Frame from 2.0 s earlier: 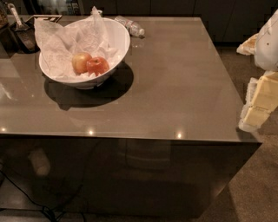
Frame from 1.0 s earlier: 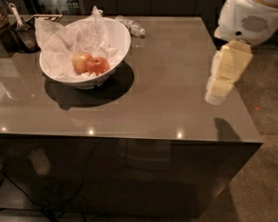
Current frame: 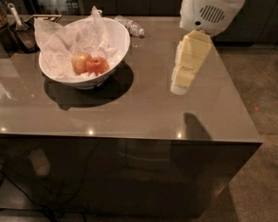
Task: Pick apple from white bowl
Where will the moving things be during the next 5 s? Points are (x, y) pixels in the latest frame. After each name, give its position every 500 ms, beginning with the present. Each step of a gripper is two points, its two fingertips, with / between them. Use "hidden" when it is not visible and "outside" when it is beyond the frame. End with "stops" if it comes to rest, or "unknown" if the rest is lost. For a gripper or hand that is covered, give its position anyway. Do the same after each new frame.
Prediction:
robot gripper: (178, 91)/(182, 30) (155, 82)/(161, 25) (133, 72)/(140, 20) (113, 66)/(120, 17) (89, 59)/(96, 15) (86, 57)/(94, 16) (81, 57)/(90, 21) (80, 61)/(90, 29) (80, 65)/(91, 34) (80, 71)/(93, 42) (78, 71)/(94, 44)

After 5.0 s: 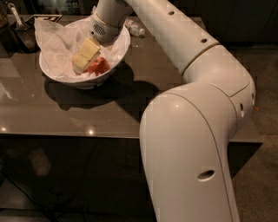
robot gripper: (78, 71)/(94, 44) (78, 71)/(94, 44) (79, 72)/(95, 45) (78, 72)/(96, 48) (77, 73)/(97, 50) (79, 73)/(99, 52) (84, 74)/(103, 52) (88, 74)/(106, 55) (93, 72)/(107, 58) (93, 72)/(106, 58) (93, 72)/(104, 59)

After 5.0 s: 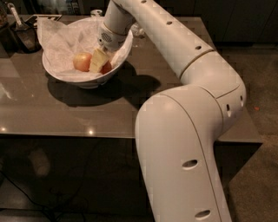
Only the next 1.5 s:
red apple: (101, 66) (97, 63) (93, 56) (89, 52)
robot gripper: (93, 72)/(104, 59) (88, 69)/(100, 55) (83, 63)/(96, 49) (80, 58)/(93, 44)

